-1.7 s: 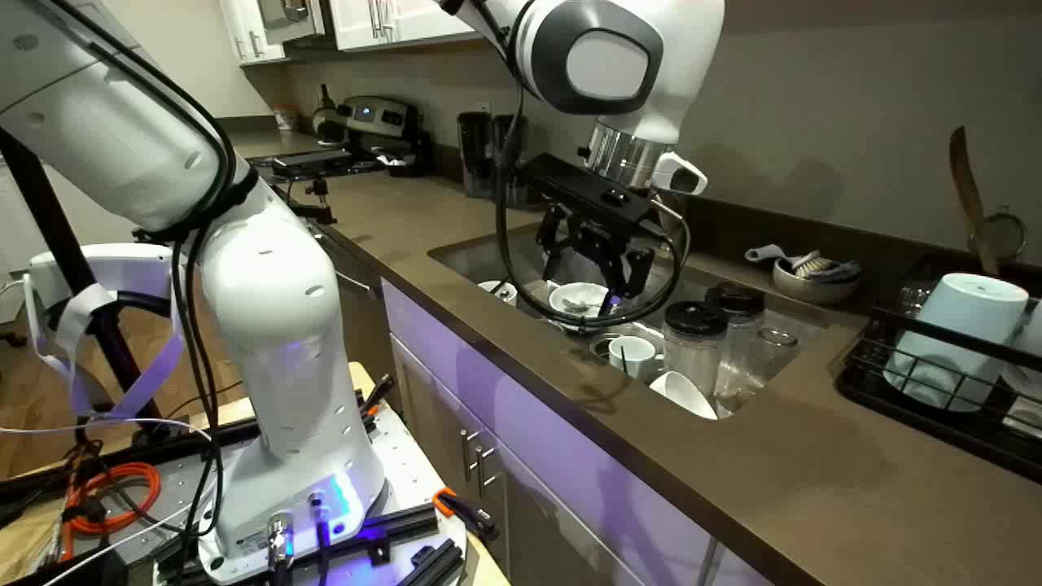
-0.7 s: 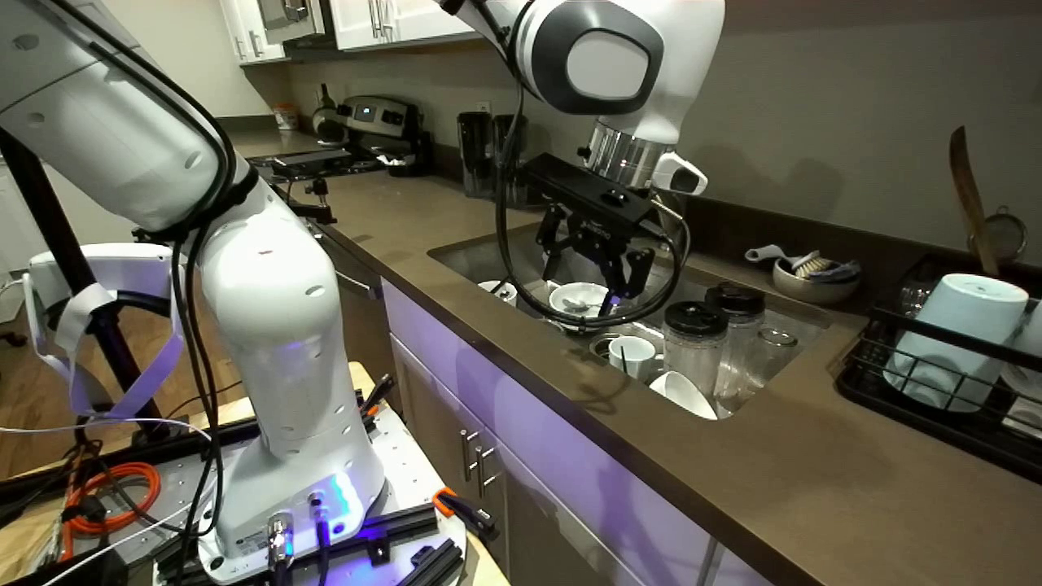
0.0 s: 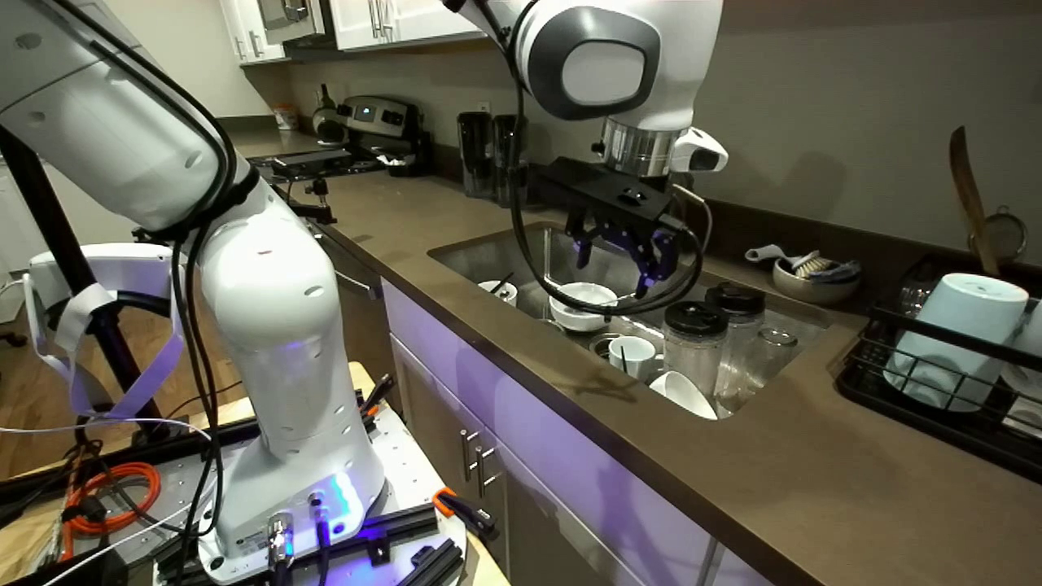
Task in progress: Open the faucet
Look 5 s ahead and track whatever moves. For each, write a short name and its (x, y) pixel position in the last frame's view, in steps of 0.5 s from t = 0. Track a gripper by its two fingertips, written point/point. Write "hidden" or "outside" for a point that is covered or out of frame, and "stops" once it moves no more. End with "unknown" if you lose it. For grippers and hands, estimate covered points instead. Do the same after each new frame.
gripper: (638, 297)/(585, 269) (668, 282)/(612, 266) (684, 241)/(628, 238) (697, 198)/(642, 204) (688, 177)/(635, 185) (670, 171)/(620, 170) (669, 169)/(619, 167) (684, 129)/(635, 129) (699, 65)/(647, 67) (685, 56)/(635, 56) (678, 77)/(631, 70)

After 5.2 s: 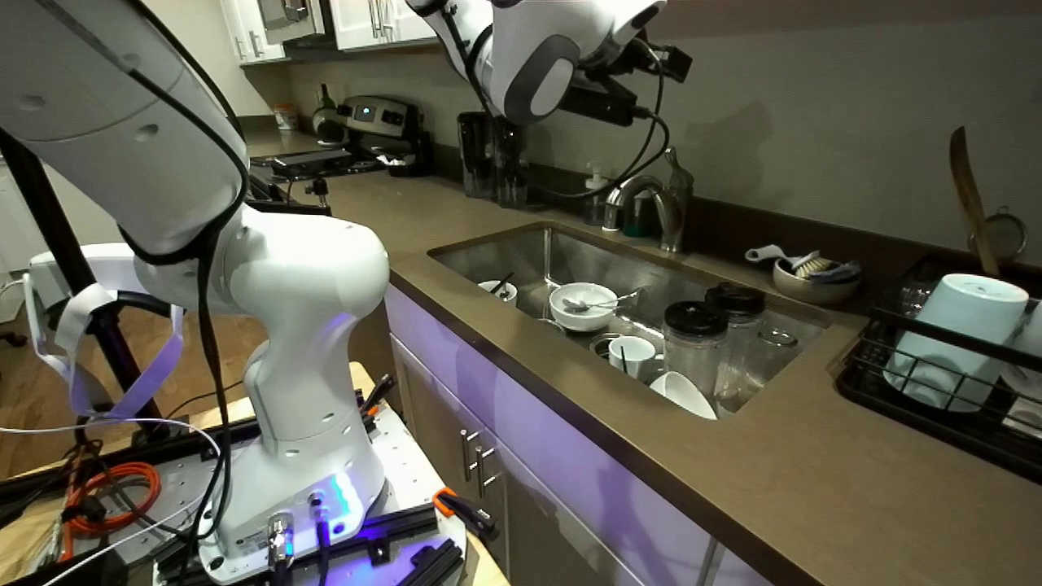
gripper: (680, 75)/(634, 67) (698, 83)/(653, 71) (713, 99)/(669, 86) (717, 111)/(670, 104) (712, 134)/(668, 129) (696, 148)/(676, 145) (678, 162)/(677, 161) (685, 155)/(682, 155) (697, 143)/(695, 143) (706, 149)/(704, 149) (706, 147)/(704, 148)

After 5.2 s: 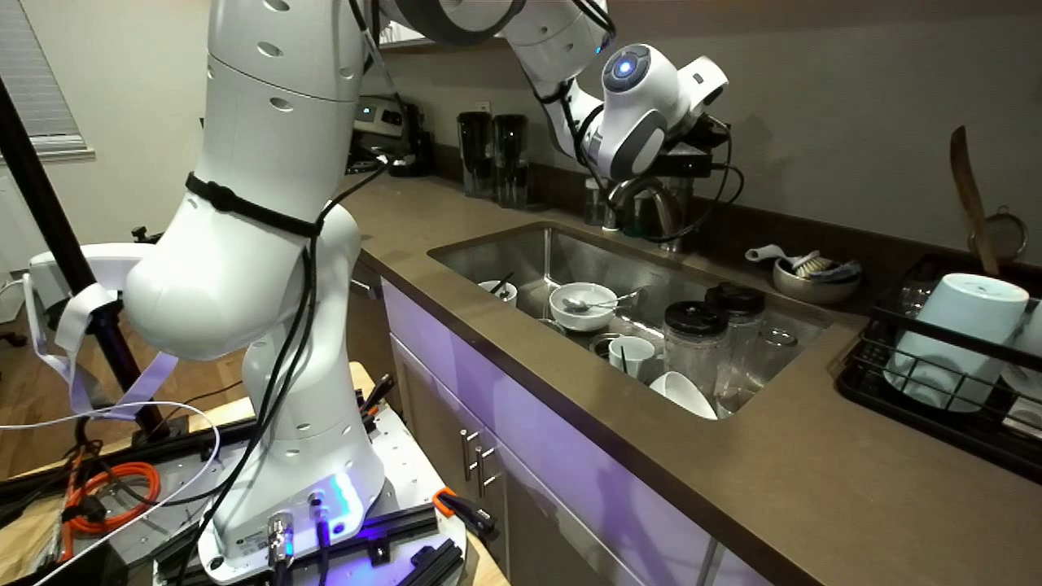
gripper: (708, 147)/(706, 147) (711, 157)/(709, 157) (682, 176)/(681, 176) (688, 156)/(686, 156) (688, 150)/(686, 150) (686, 160)/(684, 160) (678, 166)/(676, 166) stops

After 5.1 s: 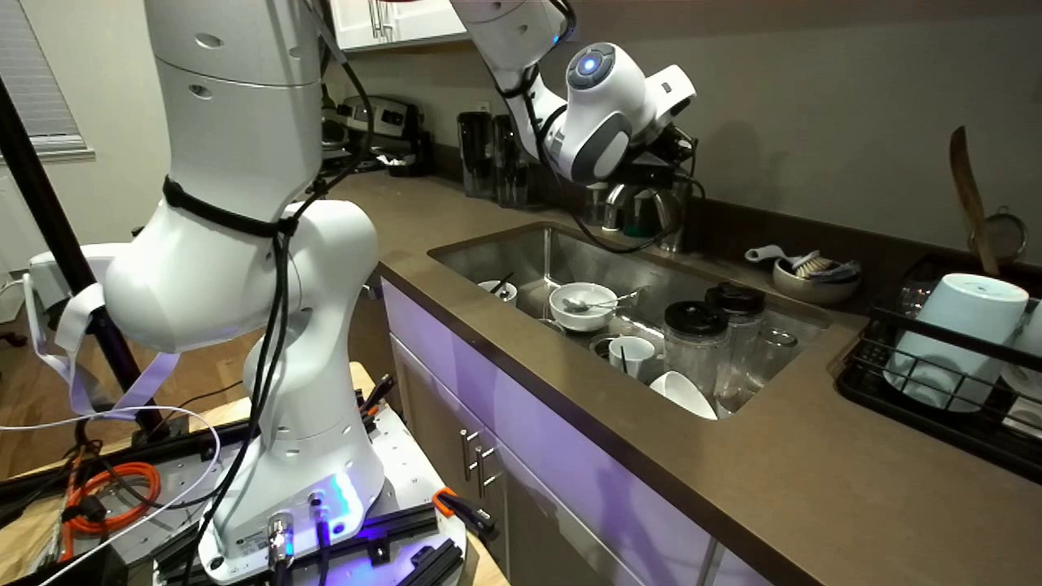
gripper: (676, 162)/(675, 162) (674, 162)/(673, 162) (670, 163)/(668, 163) (666, 162)/(664, 162) (668, 156)/(666, 156) (663, 147)/(662, 147) (665, 143)/(664, 143) (663, 162)/(662, 161) (670, 161)/(668, 161) (673, 161)/(672, 161) (678, 158)/(677, 158)

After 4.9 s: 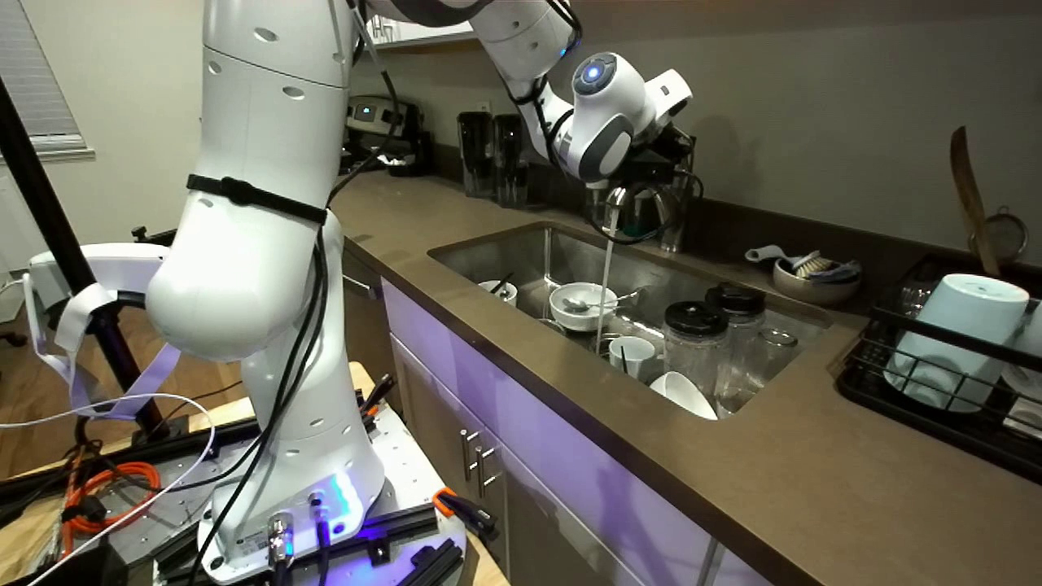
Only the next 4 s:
gripper: (677, 159)/(676, 158) (683, 152)/(682, 152) (679, 159)/(677, 159) (665, 169)/(663, 169) (664, 166)/(663, 166) (659, 168)/(658, 168) (656, 168)/(654, 168) (664, 164)/(662, 164) (667, 171)/(666, 171)

